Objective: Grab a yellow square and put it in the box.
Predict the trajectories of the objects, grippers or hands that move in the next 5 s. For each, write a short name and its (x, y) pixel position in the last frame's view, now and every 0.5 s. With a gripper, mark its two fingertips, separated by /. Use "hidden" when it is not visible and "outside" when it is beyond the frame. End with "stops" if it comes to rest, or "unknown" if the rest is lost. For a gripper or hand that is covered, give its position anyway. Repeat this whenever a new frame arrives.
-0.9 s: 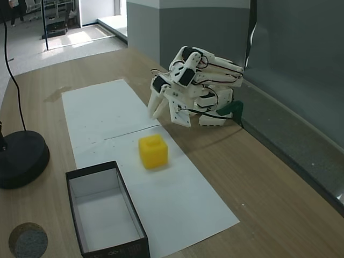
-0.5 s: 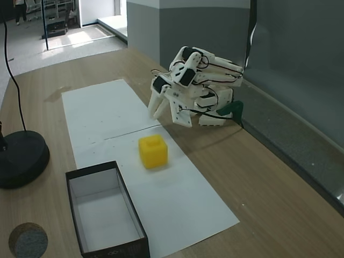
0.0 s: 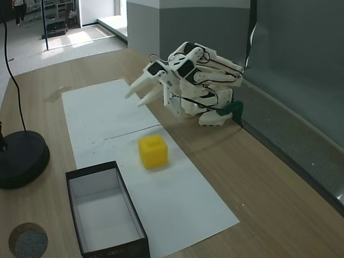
yellow cube block: (153, 152) (153, 152) (153, 152) (153, 152) (153, 152) (154, 152) (157, 148) (125, 91) (112, 139) (105, 179) (103, 197)
gripper: (136, 107)/(128, 99) (134, 70)/(118, 51) (165, 113)/(147, 125) (161, 132)/(140, 148) (161, 136)/(140, 152) (162, 144)/(142, 160) (160, 146)/(151, 154) (126, 101)/(114, 100) (101, 142)/(86, 142) (107, 169)/(92, 174) (112, 140)/(104, 141)

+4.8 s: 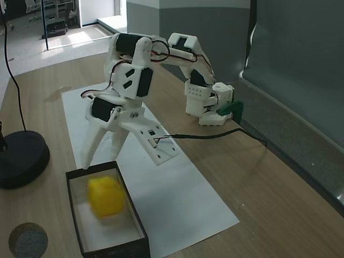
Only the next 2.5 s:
yellow cube block: (105, 197) (100, 198) (96, 199) stops
gripper: (111, 162)/(86, 170) (104, 57)/(104, 57) (152, 30)/(152, 30) (139, 45)/(139, 45) (136, 107)/(136, 107) (153, 120)/(153, 120)

